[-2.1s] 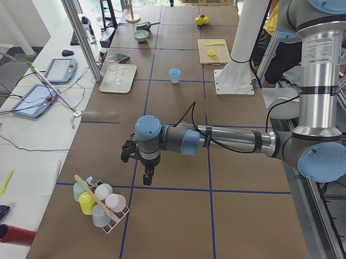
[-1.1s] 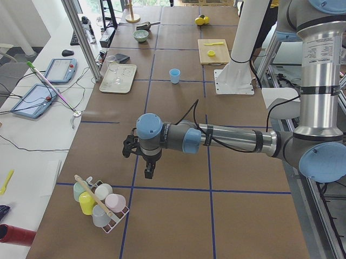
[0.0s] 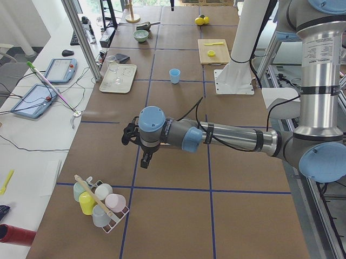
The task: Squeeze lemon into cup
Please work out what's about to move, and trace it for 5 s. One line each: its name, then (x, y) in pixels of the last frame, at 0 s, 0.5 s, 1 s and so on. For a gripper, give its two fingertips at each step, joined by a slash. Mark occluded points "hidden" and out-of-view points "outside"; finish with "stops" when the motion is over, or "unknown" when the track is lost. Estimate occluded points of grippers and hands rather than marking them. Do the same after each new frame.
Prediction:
robot's right gripper: (174, 14)/(173, 9) (180, 28)/(179, 23) (191, 45)/(191, 40) (203, 54)/(203, 48) (207, 55)/(207, 49) (209, 55)/(208, 48) (211, 56)/(210, 49) stops

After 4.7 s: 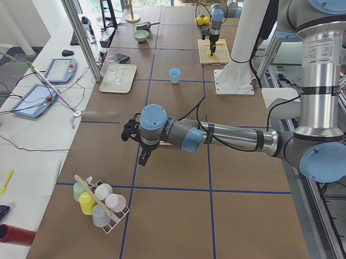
lemon slice: (211, 52) (210, 52) (210, 51) (208, 51) (204, 50) (200, 50) (191, 54) (184, 60) (179, 64) (175, 67) hidden
robot's right gripper: (211, 56)/(211, 51) (211, 55)/(210, 51) (211, 54)/(210, 51) (210, 53)/(210, 49) (206, 52)/(206, 49) (200, 54)/(200, 51) (191, 57)/(191, 55) (183, 62)/(184, 60) (177, 68)/(179, 66) (174, 71)/(176, 68) (173, 72)/(176, 68)

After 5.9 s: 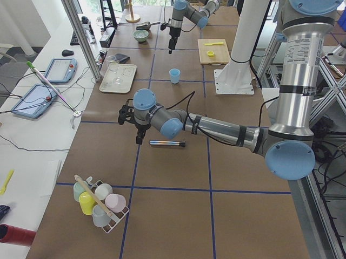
steel muddler with black tip: (167, 144) (167, 144) (167, 144) (167, 143) (167, 143) (167, 143) (167, 129) (166, 103) (166, 76) (166, 65) (167, 59)
robot's left gripper: (141, 142)/(145, 126) (143, 143)/(146, 129) (149, 146)/(151, 134) (156, 147)/(159, 136) (159, 149)/(161, 141) (160, 147)/(161, 142) (158, 135)/(160, 131) (156, 99)/(158, 95) (158, 66)/(161, 62) (158, 47)/(161, 45) (159, 47)/(162, 44)
robot's right gripper: (170, 56)/(173, 52) (167, 40)/(168, 36) (168, 37)/(169, 32) (169, 37)/(169, 32) (169, 37)/(169, 32) (169, 37)/(169, 32) (169, 37)/(170, 32) (169, 36)/(169, 32) (168, 35)/(169, 31) stops

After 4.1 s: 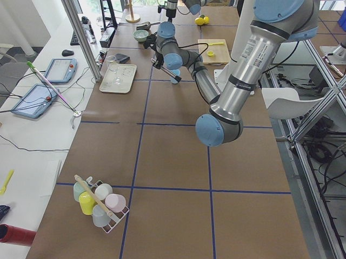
steel muddler with black tip: (166, 70) (166, 64) (167, 58) (167, 54) (168, 56) (170, 59) (170, 63) (170, 65) (170, 63) (170, 55) (166, 43)
robot's left gripper: (158, 60)/(161, 57) (158, 46)/(161, 43) (159, 47)/(162, 45) (162, 51)/(165, 48) (164, 53)/(166, 50) (166, 56)/(169, 54) (166, 60)/(168, 58) (165, 62)/(168, 60) (165, 62)/(168, 60) (166, 49)/(169, 47) (158, 38)/(160, 36)

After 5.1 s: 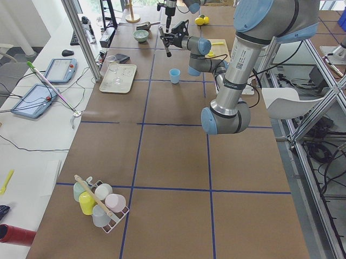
steel muddler with black tip: (165, 42) (156, 75) (153, 103) (160, 118) (167, 133) (170, 136) (171, 138) (171, 139) (171, 139) hidden hidden
robot's left gripper: (155, 40)/(158, 37) (142, 69)/(145, 67) (146, 106)/(148, 103) (156, 132)/(157, 129) (160, 138)/(160, 134) (163, 139)/(163, 136) (164, 141)/(165, 138) (164, 141)/(165, 138) (161, 141)/(163, 131) (137, 139)/(143, 126) (136, 163)/(144, 147)
robot's right gripper: (167, 33)/(168, 29) (168, 34)/(169, 29) (168, 34)/(169, 30) (169, 33)/(170, 28) (169, 33)/(170, 28) (169, 33)/(170, 28) (169, 33)/(170, 28) (169, 33)/(170, 28) (169, 32)/(170, 27) (168, 21)/(168, 17) (169, 11)/(168, 7)

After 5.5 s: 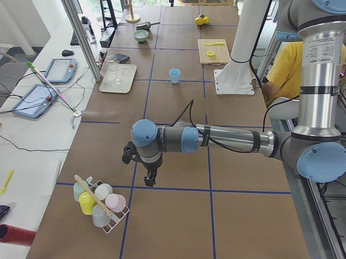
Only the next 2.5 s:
robot's left gripper: (153, 183)/(159, 164) (157, 182)/(162, 163) (156, 180)/(161, 161) (158, 179)/(163, 160) (155, 176)/(161, 157) (153, 178)/(159, 160)

